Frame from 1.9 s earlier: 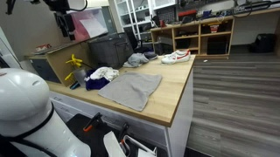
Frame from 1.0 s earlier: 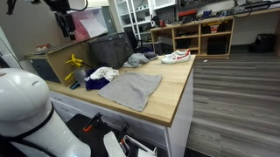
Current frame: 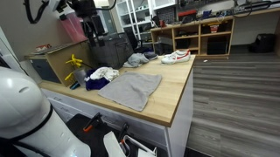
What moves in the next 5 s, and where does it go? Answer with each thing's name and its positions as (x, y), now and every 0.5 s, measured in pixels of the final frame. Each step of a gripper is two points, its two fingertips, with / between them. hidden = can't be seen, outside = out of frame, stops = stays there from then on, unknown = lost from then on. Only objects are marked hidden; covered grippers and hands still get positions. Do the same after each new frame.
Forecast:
gripper: (103, 46)/(95, 46) (121, 54)/(111, 55) (126, 58)/(116, 58) (129, 68)/(119, 67) (137, 85)/(126, 82) (144, 102)/(134, 98) (144, 113)/(135, 108) (144, 111)/(135, 107) (145, 109)/(137, 105) (149, 112)/(140, 107) (149, 114)/(143, 111)

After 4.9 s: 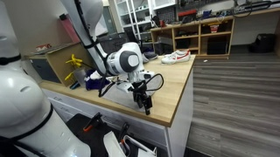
grey towel: (131, 89) (131, 90) (132, 90) (131, 90) (129, 89) (127, 89) (125, 89) (124, 88) (123, 88) stops
gripper: (149, 114)/(142, 110) (149, 115)/(147, 114) (146, 105)/(146, 105) (138, 98)/(138, 98) (127, 96)/(127, 96) (119, 94)/(119, 94) (111, 94)/(111, 94) (105, 94)/(105, 94) (104, 93)/(104, 93) (99, 94)/(99, 94) (101, 91)/(101, 91)

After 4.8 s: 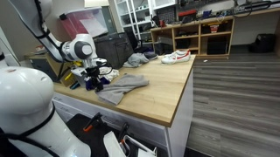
gripper: (99, 93)/(99, 93) (103, 94)/(103, 94) (104, 98)/(103, 96) (110, 85)/(105, 81) (125, 76)/(119, 73) (139, 75)/(134, 72) (140, 78)/(136, 74) (142, 74)/(136, 71) (147, 73)/(137, 71) (148, 73)/(139, 71) (150, 75)/(140, 73)

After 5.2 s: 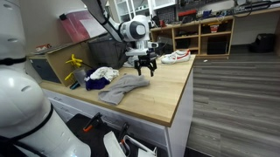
gripper: (152, 76)/(141, 75) (153, 81)/(143, 80) (148, 84)/(145, 83) (142, 80)/(142, 80) (135, 76)/(135, 76) (128, 76)/(128, 76) (124, 75)/(123, 75) (123, 74)/(123, 73) (117, 76)/(117, 76) (123, 72)/(119, 70) (129, 69)/(121, 65)

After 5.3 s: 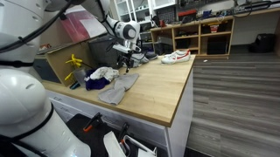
grey towel: (119, 88) (119, 88) (119, 88) (119, 88) (119, 88) (119, 88) (119, 88) (119, 88) (121, 88) (124, 88) (134, 88)
gripper: (127, 72)/(119, 68) (119, 82)/(111, 77) (113, 87)/(104, 84) (113, 84)/(104, 82) (113, 89)/(102, 87) (111, 94)/(100, 91) (111, 94)/(100, 92) (110, 96)/(99, 94) (110, 97)/(102, 96) (113, 95)/(111, 95) (134, 96)/(133, 96)

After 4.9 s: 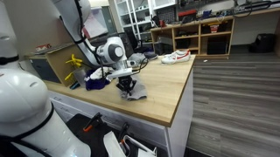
grey towel: (132, 88) (142, 89) (142, 89) (141, 89) (140, 88) (139, 88) (138, 88) (137, 88) (137, 88) stops
gripper: (131, 96)/(130, 96) (149, 92)/(146, 93) (140, 85)/(130, 86) (131, 84)/(120, 84) (126, 85)/(116, 85) (123, 84)/(118, 84) (121, 82)/(121, 82) (122, 77)/(121, 77) (120, 77)/(119, 77) (120, 73)/(119, 73) (121, 71)/(121, 71)

